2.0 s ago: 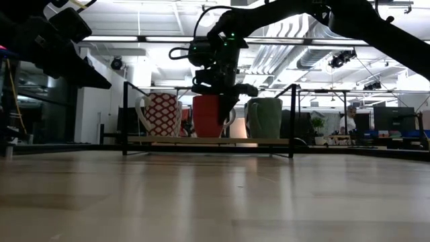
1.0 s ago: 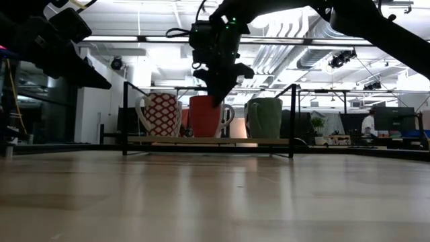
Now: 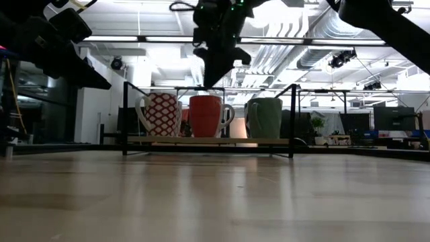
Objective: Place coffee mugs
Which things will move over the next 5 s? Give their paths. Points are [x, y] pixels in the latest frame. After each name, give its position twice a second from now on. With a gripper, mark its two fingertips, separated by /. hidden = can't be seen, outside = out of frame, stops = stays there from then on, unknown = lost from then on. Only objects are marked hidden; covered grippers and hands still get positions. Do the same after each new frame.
robot's left gripper: [110, 88]/[106, 84] [110, 88]/[106, 84] [110, 88]/[106, 84] [110, 88]/[106, 83] [129, 39]/[127, 34] outside [178, 21]/[178, 21] [192, 63]/[192, 61] [213, 81]/[212, 79] [198, 88]/[198, 86] [198, 68]/[199, 64]
robot's right gripper: [208, 87]/[205, 86] [199, 81]/[198, 80] [205, 82]/[206, 83] [198, 86]/[199, 87] [190, 54]/[191, 55] outside [303, 28]/[302, 31] [348, 65]/[347, 68] [346, 79]/[343, 83] [350, 78]/[347, 81] [352, 80]/[349, 84]

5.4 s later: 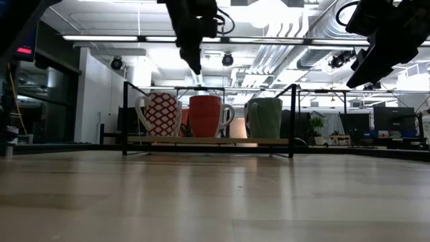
red mug with white handle: [208, 116] [208, 116] [208, 116] [208, 116] [208, 116] [208, 116] [209, 116] [210, 114] [210, 105] [205, 106] [204, 109]
robot's left gripper: [198, 75]/[199, 71] [203, 95]/[203, 93] [205, 98]/[205, 96] [210, 105]/[209, 103] [211, 113]/[211, 111] [211, 115]/[211, 115] [209, 116]/[209, 116] [214, 112]/[214, 112] [221, 100]/[221, 100] [219, 101]/[219, 101] [217, 101]/[217, 101]

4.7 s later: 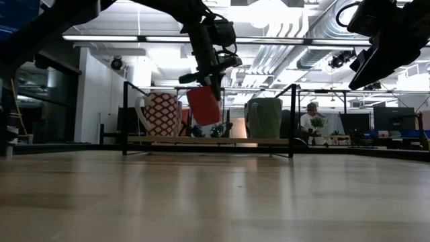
red mug with white handle: [204, 106] [204, 111] [208, 116] [212, 117] [214, 117] [215, 117] [215, 117] [215, 117] [217, 117] [220, 118] [224, 118]
robot's left gripper: [218, 101]/[218, 101] [218, 106]/[218, 106] [221, 112]/[223, 112] [222, 112]/[228, 110] [229, 89]/[235, 87] [197, 84]/[200, 84] [198, 93]/[200, 93] [198, 107]/[198, 107] [194, 107]/[195, 107] [199, 108]/[199, 108] [208, 108]/[208, 108]
robot's right gripper: [356, 85]/[352, 88] [357, 85]/[353, 88] [360, 86]/[356, 89] [365, 91]/[360, 94] [367, 93]/[362, 96] stops

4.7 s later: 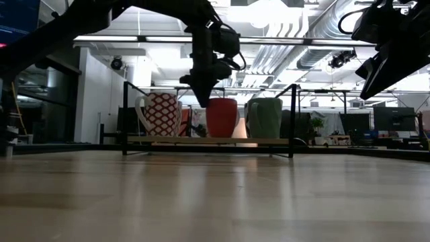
red mug with white handle: [222, 118] [225, 118] [226, 118] [228, 118] [230, 118] [230, 119] [233, 119] [236, 119] stops
robot's left gripper: [203, 108]/[203, 108] [210, 108]/[210, 108] [213, 106]/[213, 106] [217, 107]/[217, 107] [220, 106]/[221, 106] [229, 103]/[229, 103] [234, 121]/[235, 121] [231, 91]/[231, 91] [222, 81]/[224, 80] [185, 84]/[186, 83] [156, 51]/[157, 49]
robot's right gripper: [369, 95]/[364, 98] [369, 95]/[365, 98] [369, 95]/[365, 98] [370, 95]/[365, 98] [371, 95]/[367, 98] [371, 95]/[367, 98] [374, 97]/[369, 100] [376, 101]/[371, 104] [364, 94]/[360, 96] [288, 12]/[290, 13] [258, 31]/[259, 32]

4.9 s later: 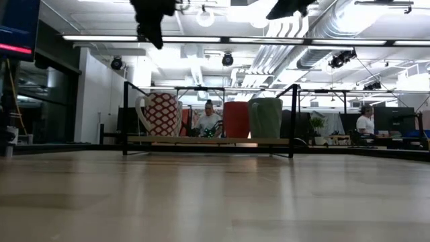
robot's left gripper: [161, 51]/[162, 49] [152, 69]/[153, 68] [163, 72]/[165, 69] [171, 66]/[172, 63] stops
robot's right gripper: [263, 20]/[265, 21] [245, 58]/[246, 58] [234, 88]/[235, 89] [236, 97]/[236, 98] [236, 101]/[237, 102] [239, 102]/[239, 103] [240, 103]/[240, 103] [235, 101]/[236, 102] [233, 102]/[234, 103] [233, 110]/[234, 111] [233, 112]/[234, 112]

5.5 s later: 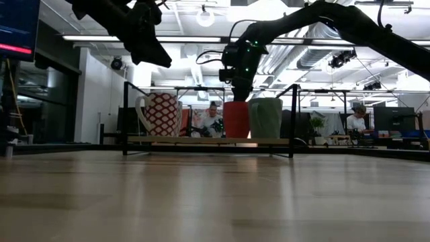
robot's left gripper: [171, 66]/[172, 63] [171, 66]/[172, 63] [171, 66]/[172, 63] [171, 67]/[171, 63] [171, 67]/[171, 63] [167, 71]/[167, 68] [165, 71]/[165, 67] [137, 86]/[135, 83] [92, 42]/[86, 34] [99, 19]/[90, 8] [100, 8]/outside
robot's right gripper: [233, 112]/[233, 112] [232, 112]/[232, 112] [232, 112]/[232, 112] [232, 111]/[232, 111] [234, 89]/[235, 89] [244, 69]/[243, 73] [243, 64]/[240, 69] [271, 76]/[266, 80] [346, 36]/[341, 43] [356, 33]/[349, 42] [352, 28]/[346, 37]

